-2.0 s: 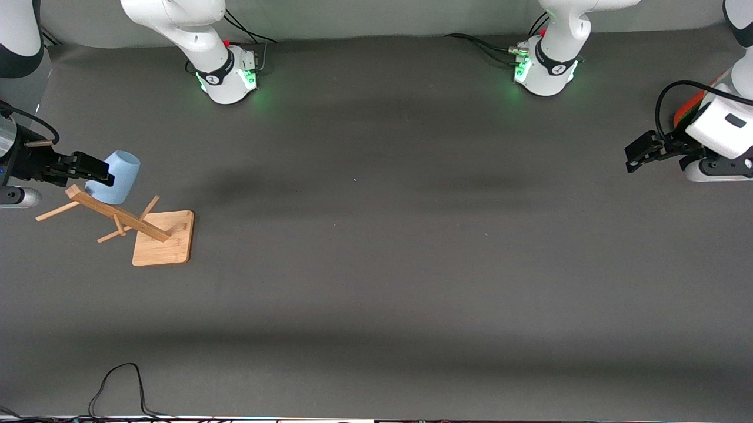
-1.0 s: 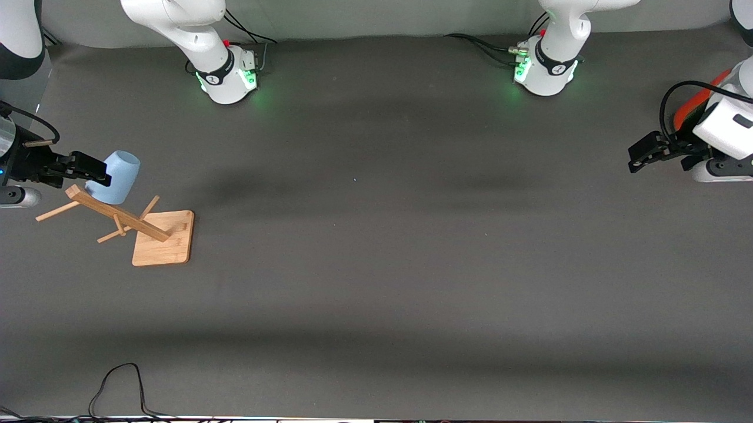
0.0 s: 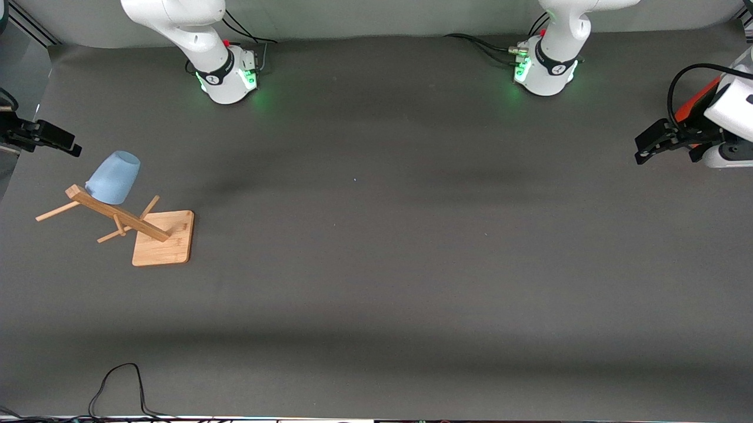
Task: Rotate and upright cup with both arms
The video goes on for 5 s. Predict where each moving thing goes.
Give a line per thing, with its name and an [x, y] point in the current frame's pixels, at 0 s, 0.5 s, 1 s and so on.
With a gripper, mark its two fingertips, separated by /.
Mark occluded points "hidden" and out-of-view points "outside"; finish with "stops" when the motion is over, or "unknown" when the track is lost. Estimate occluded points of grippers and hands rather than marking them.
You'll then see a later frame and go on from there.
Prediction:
light blue cup: [114, 177] [114, 177] [114, 177] [114, 177] [114, 177] [124, 165] [138, 147] [151, 129] [233, 140] [324, 155] [390, 172]
robot's left gripper: [639, 161]/[690, 158] [639, 160]/[690, 158] [639, 160]/[690, 158] [638, 162]/[688, 160] [627, 169]/[676, 167] [629, 169]/[678, 168] [643, 156]/[690, 156] [646, 154]/[694, 154] [648, 153]/[696, 153] [646, 156]/[693, 155] [644, 160]/[690, 159]
robot's right gripper: [37, 148]/[78, 153] [53, 140]/[81, 163] [83, 160]/[105, 184] [99, 168]/[119, 192] [104, 171]/[123, 193] [106, 173]/[123, 193] [105, 159]/[123, 178] [135, 125]/[152, 147] [229, 113]/[240, 141] [333, 141]/[338, 171] [385, 159]/[387, 185]

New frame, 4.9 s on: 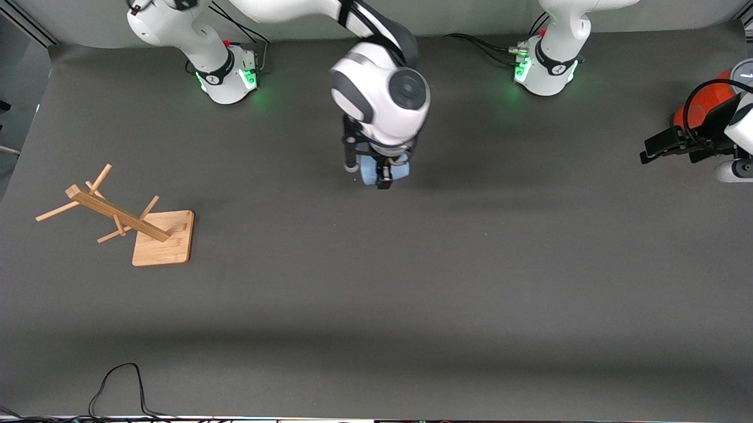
light blue cup: [385, 168] [402, 182] stops
robot's left gripper: [643, 160]/[690, 159] [644, 160]/[690, 159] [643, 160]/[690, 159] [641, 160]/[687, 160] [637, 161]/[684, 161] [632, 163]/[678, 163] [582, 171]/[628, 171] [489, 167]/[533, 163] [418, 170]/[458, 164] [372, 166]/[407, 158] [371, 182]/[399, 173]
robot's right gripper: [377, 155]/[379, 182] [395, 170]/[395, 195] [394, 178]/[394, 202] [394, 178]/[394, 205] [396, 180]/[396, 208] [380, 157]/[383, 189] [304, 142]/[318, 180] [180, 145]/[209, 180] [90, 156]/[127, 177] [65, 179]/[106, 186] [66, 191]/[108, 193]

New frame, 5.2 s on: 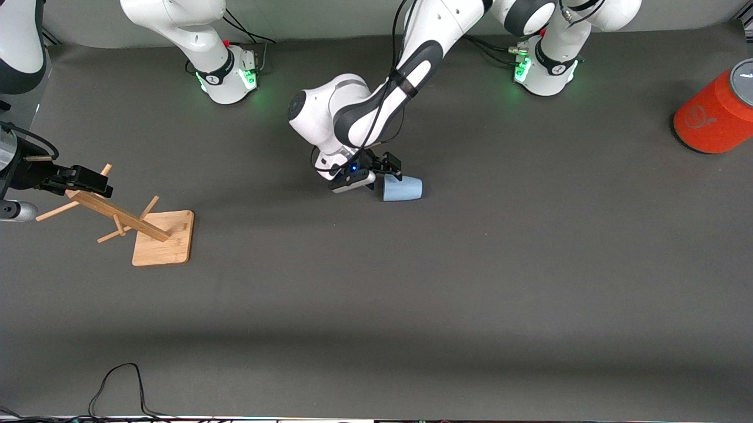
robot's left gripper: [373, 186]/[399, 178] [382, 190]/[403, 183] [391, 187]/[404, 182] [399, 184]/[401, 183] [404, 199]/[407, 198] [411, 193]/[414, 192] [412, 190]/[415, 189] [404, 194]/[416, 191] [396, 190]/[429, 185] [460, 188]/[501, 186] [567, 199]/[616, 195]

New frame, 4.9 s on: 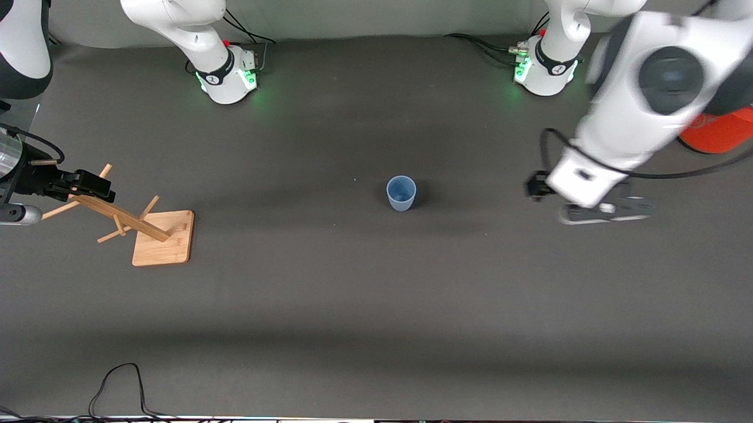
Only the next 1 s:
robot's left gripper: [540, 198]/[587, 193] [624, 175]/[677, 171] [638, 153]/[692, 153]

